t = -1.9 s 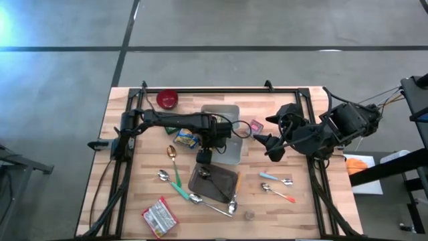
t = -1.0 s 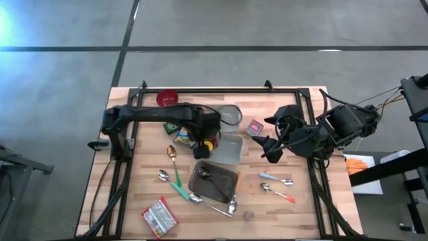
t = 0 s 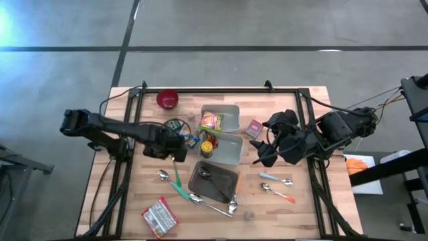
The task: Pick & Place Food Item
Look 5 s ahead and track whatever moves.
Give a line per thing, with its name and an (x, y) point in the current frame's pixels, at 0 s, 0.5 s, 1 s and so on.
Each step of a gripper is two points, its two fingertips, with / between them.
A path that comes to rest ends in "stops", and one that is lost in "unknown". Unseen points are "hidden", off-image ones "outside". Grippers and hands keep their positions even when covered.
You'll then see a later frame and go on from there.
gold spoon with green handle: (175, 165) (175, 165) (175, 165) (175, 165) (173, 165) (166, 167) (174, 162) (182, 162) (190, 161) (200, 165) (209, 174)
silver spoon with teal handle: (173, 184) (173, 184) (173, 184) (173, 184) (173, 184) (159, 191) stops
robot's left gripper: (163, 157)/(178, 160) (168, 159)/(178, 160) (170, 161)/(178, 162) (168, 161)/(176, 162) (165, 160)/(170, 161) (167, 160)/(167, 160) (177, 156)/(177, 156) (188, 147)/(188, 147) (196, 146)/(196, 146) (203, 156)/(203, 156) (211, 158)/(211, 158)
robot's right gripper: (250, 142)/(262, 125) (249, 146)/(261, 129) (249, 146)/(261, 129) (249, 146)/(261, 129) (249, 146)/(260, 130) (249, 149)/(260, 133) (249, 153)/(260, 137) (243, 154)/(254, 138) stops

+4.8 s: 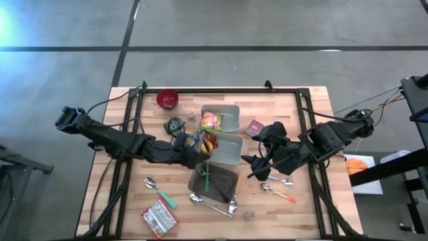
gold spoon with green handle: (207, 171) (211, 177) (215, 183) (215, 187) (213, 185) (210, 183) (208, 181) (208, 181) (208, 181) (205, 181) (204, 181)
dark gray tray: (213, 182) (213, 182) (213, 182) (213, 182) (213, 182) (210, 181) (208, 180) (207, 179) stops
robot's left gripper: (209, 157)/(209, 157) (213, 163)/(213, 163) (212, 173)/(212, 173) (209, 182)/(209, 182) (206, 180)/(206, 180) (203, 175)/(203, 175) (203, 176)/(203, 176) (203, 176)/(203, 176) (198, 180)/(199, 179) (199, 180)/(201, 178) (208, 177)/(210, 178)

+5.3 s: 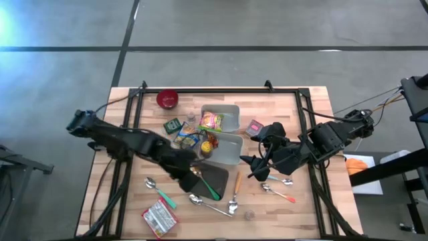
red and silver snack bag: (160, 218) (160, 218) (160, 218) (160, 218) (160, 218) (160, 218) (160, 219) (161, 218) (162, 220) (160, 219) (160, 206)
robot's left gripper: (191, 180)/(193, 182) (177, 186)/(183, 193) (166, 194)/(174, 203) (159, 197)/(167, 200) (154, 196)/(163, 199) (155, 197)/(163, 199) (155, 199)/(163, 201) (156, 200)/(160, 202) (159, 202)/(159, 202) (159, 202)/(159, 202) (159, 196)/(159, 196)

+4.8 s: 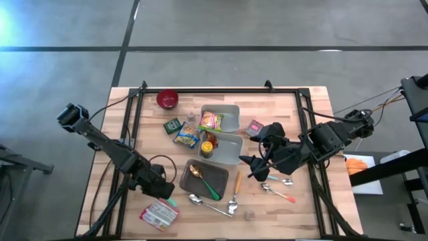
red and silver snack bag: (159, 214) (162, 194) (172, 189) (180, 170) (186, 147) (197, 127) (213, 113) (221, 109) (223, 111) (221, 116) (219, 118)
robot's left gripper: (158, 198)/(158, 198) (161, 191)/(161, 191) (167, 188)/(167, 188) (174, 163)/(174, 163) (180, 137)/(180, 137) (193, 114)/(193, 114) (211, 98)/(211, 98) (220, 97)/(220, 97) (223, 101)/(223, 101) (218, 110)/(218, 110) (211, 116)/(211, 116)

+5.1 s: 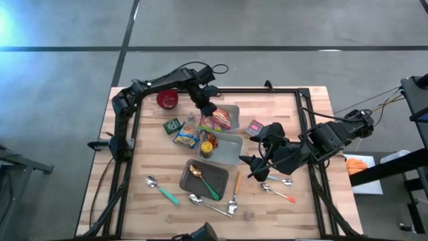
robot's left gripper: (211, 115)/(211, 115) (210, 116)/(210, 116) (208, 116)/(212, 119) (204, 111)/(209, 116) (190, 117)/(191, 128) (186, 136)/(186, 145) (190, 130)/(192, 137) (190, 129)/(192, 137) (197, 132)/(197, 141) stops
robot's right gripper: (240, 157)/(250, 139) (240, 157)/(250, 140) (240, 157)/(250, 139) (240, 157)/(250, 139) (240, 157)/(250, 139) (237, 148)/(249, 131) (251, 159)/(258, 139) (266, 160)/(277, 144) (277, 166)/(287, 152) (278, 167)/(288, 154) (274, 174)/(282, 159)

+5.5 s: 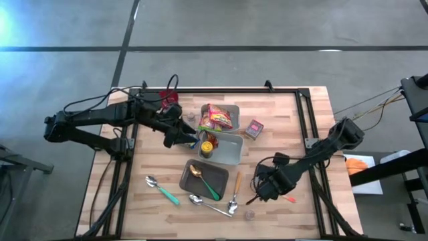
small spoon with light blue handle: hidden hidden (276, 180) hidden hidden (259, 170) (245, 170) (225, 172) (216, 172) (213, 171) (212, 171)
robot's left gripper: (196, 133)/(196, 141) (196, 133)/(196, 141) (196, 134)/(196, 141) (196, 134)/(196, 141) (196, 134)/(196, 141) (195, 135)/(196, 141) (202, 145)/(208, 145) (205, 163)/(208, 162) (205, 171)/(207, 171) (207, 171)/(208, 170) (204, 173)/(205, 172)
robot's right gripper: (269, 181)/(275, 165) (275, 178)/(279, 163) (273, 181)/(278, 165) (272, 178)/(274, 172) (270, 177)/(271, 176) (261, 174)/(261, 174) (243, 169)/(243, 168) (227, 174)/(227, 174) (219, 170)/(219, 169) (216, 171)/(216, 170) (215, 168)/(215, 167)

